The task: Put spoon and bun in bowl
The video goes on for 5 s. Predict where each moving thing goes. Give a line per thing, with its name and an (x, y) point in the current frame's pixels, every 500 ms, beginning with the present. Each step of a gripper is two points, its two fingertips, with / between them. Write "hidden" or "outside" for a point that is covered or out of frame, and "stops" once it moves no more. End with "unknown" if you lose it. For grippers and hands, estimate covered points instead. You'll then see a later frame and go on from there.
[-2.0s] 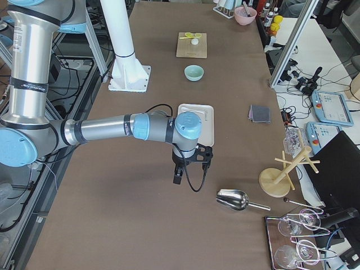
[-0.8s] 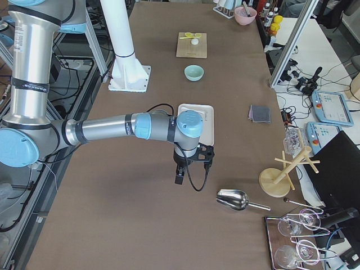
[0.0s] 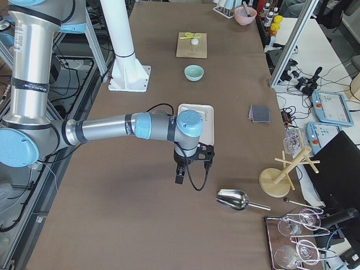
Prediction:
left gripper: (179, 184)/(179, 181) (179, 184)/(179, 181) (180, 183)/(180, 179) (188, 167)/(189, 164) (198, 144)/(198, 141) (201, 126)/(201, 123) (196, 115)/(196, 113) (196, 115)/(196, 112) (196, 115)/(196, 112) (197, 114)/(197, 112) (198, 108)/(198, 106)
right gripper: outside outside outside outside outside (212, 12)/(212, 10) (213, 22)/(213, 19) (211, 24)/(211, 21) (211, 25)/(211, 22) (211, 26)/(211, 23) (208, 29)/(208, 27)

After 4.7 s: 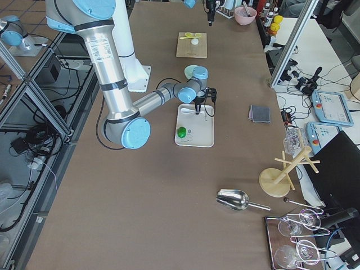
white spoon: (191, 111) (191, 102) (192, 93) (194, 84) (196, 77) (198, 73) (200, 70) (198, 69) (198, 70) stops
left gripper: (197, 114)/(197, 111) (198, 105)/(198, 102) (199, 96)/(199, 94) (201, 87)/(201, 85) (203, 80)/(203, 78) (205, 76)/(205, 74) (206, 72)/(206, 70) stops
right gripper: (210, 26)/(210, 24) (206, 31)/(206, 29) (202, 36)/(202, 34) (198, 39)/(198, 37) (195, 41)/(195, 39) (195, 41)/(195, 38) (196, 40)/(196, 38) (204, 31)/(204, 29) (204, 33)/(204, 32) (203, 37)/(203, 35) (202, 40)/(202, 38)

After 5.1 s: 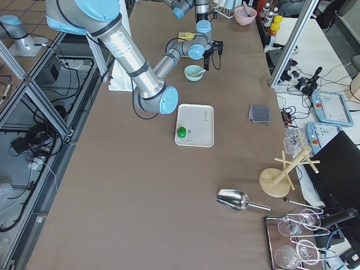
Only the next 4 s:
left gripper: (206, 71)/(206, 68) (209, 85)/(209, 82) (211, 99)/(211, 96) (213, 115)/(213, 112) (211, 141)/(211, 138) (204, 162)/(204, 158) (196, 180)/(196, 176) (194, 182)/(194, 178) (192, 184)/(192, 181)
right gripper: (201, 40)/(201, 39) (200, 48)/(200, 46) (199, 56)/(199, 54) (199, 59)/(199, 57) (206, 42)/(206, 39) outside outside outside outside

